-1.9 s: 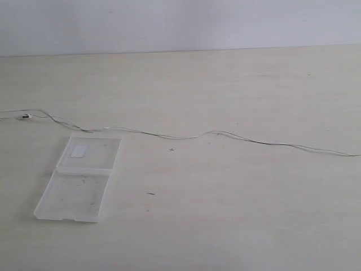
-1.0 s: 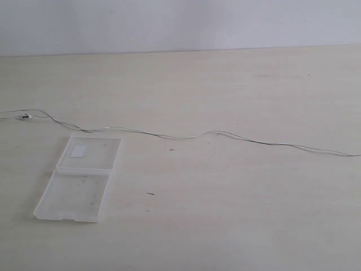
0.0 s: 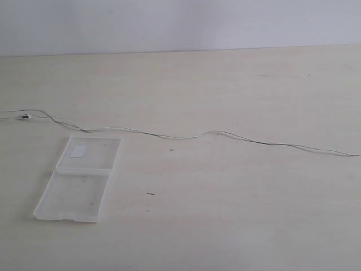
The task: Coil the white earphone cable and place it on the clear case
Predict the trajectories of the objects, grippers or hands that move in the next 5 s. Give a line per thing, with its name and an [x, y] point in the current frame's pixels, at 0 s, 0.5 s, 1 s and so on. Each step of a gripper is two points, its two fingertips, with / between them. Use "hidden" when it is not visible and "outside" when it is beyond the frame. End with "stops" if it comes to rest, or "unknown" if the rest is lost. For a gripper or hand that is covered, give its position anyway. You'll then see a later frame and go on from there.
white earphone cable: [169, 136] [169, 136] [169, 136] [169, 136] [169, 136] [169, 136] [169, 136] [169, 136] [169, 136] [168, 117] [166, 94]
robot's left gripper: outside outside [44, 22]/[44, 22] [23, 69]/[23, 69] [165, 94]/[166, 111] [179, 127]/[180, 143] [182, 128]/[184, 143] [181, 128]/[184, 143] [182, 130]/[185, 145] [182, 137]/[182, 138] [176, 42]/[176, 43]

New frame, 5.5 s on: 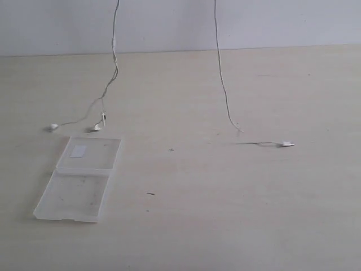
white earphone cable: [164, 71] [164, 71] [160, 65] [191, 77] [183, 82] [147, 48] [193, 90] [164, 76] [157, 56] [195, 107] [160, 63]
robot's right gripper: outside outside outside outside outside outside [314, 19]/[337, 12] [234, 37]/[251, 18] outside [162, 7]/outside outside

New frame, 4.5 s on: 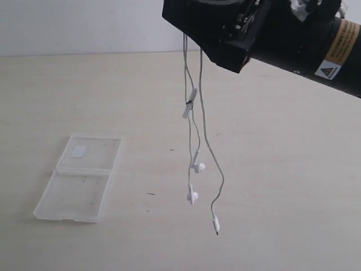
white earphone cable: [195, 107] [160, 63] [159, 61] [172, 71] [187, 87] [203, 75] [242, 66] [247, 56] [243, 45] [252, 54] [259, 49]
robot's left gripper: outside outside outside outside outside outside outside outside outside [147, 80]/[177, 91] [180, 95]/[199, 118]
robot's right gripper: [162, 7]/outside outside outside [145, 15]/[149, 13] [158, 34]/[158, 34] [187, 3]/[187, 3] outside outside outside stops

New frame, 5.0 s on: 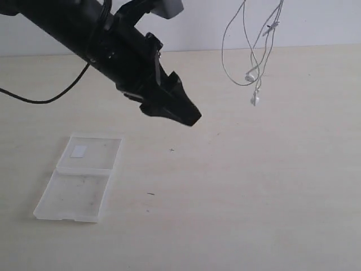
white earphone cable: [258, 48] [262, 57] [260, 62] [236, 69] [238, 66] [233, 63] [227, 65] [229, 66] [234, 63] [235, 62] [232, 61]
robot's left gripper: [179, 102]/[198, 126] [205, 19]/[234, 37] [234, 6]/[257, 32] [234, 3]/[256, 30] [243, 30]/[261, 57] [224, 26]/[239, 51] [223, 24]/[233, 52] [241, 48]/[247, 79] [251, 49]/[262, 78] [256, 58]/[271, 87] [258, 63]/[267, 81]

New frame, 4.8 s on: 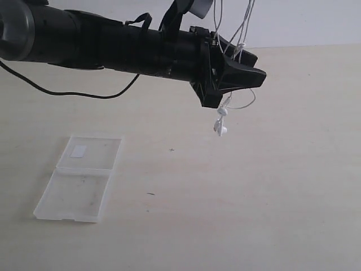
white earphone cable: [232, 61] [232, 62] [231, 63] [231, 64] [230, 65] [224, 60] [212, 50] [204, 47] [199, 53] [195, 59] [192, 62]
robot's left gripper: [258, 63]/[267, 81] [245, 55]/[254, 71] [247, 55]/[256, 70] [262, 64]/[271, 80] [255, 66]/[256, 67] [233, 58]/[234, 59] [225, 49]/[225, 49] [212, 37]/[212, 37] [209, 38]/[210, 37] [202, 44]/[202, 44] [199, 37]/[199, 37]
robot's right gripper: outside outside outside outside outside outside outside [256, 26]/[256, 26] [229, 61]/[229, 61] [222, 77]/[222, 77] [206, 86]/[229, 83]

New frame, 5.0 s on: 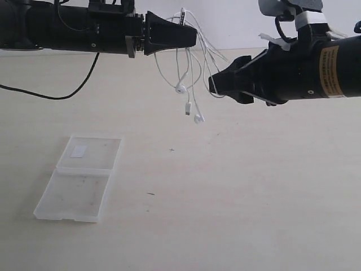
white earphone cable: [192, 62] [189, 56] [185, 56] [171, 63] [133, 65] [91, 72] [50, 79] [22, 83] [20, 88] [23, 99] [29, 109]
robot's left gripper: [199, 37]/[199, 37] [195, 34]/[195, 34] [193, 33]/[193, 33] [181, 46]/[181, 46] [152, 55]/[152, 55] [117, 62]/[117, 62] [55, 59]/[56, 60] [4, 47]/[5, 47] [6, 72]/[8, 72] [22, 80]/[24, 80] [18, 90]/[19, 90]
robot's right gripper: [205, 87]/[229, 83] [209, 77]/[246, 69] [211, 40]/[249, 35] [214, 40]/[245, 35] [244, 46]/[276, 42] [243, 53]/[275, 49] [239, 55]/[270, 51] stops

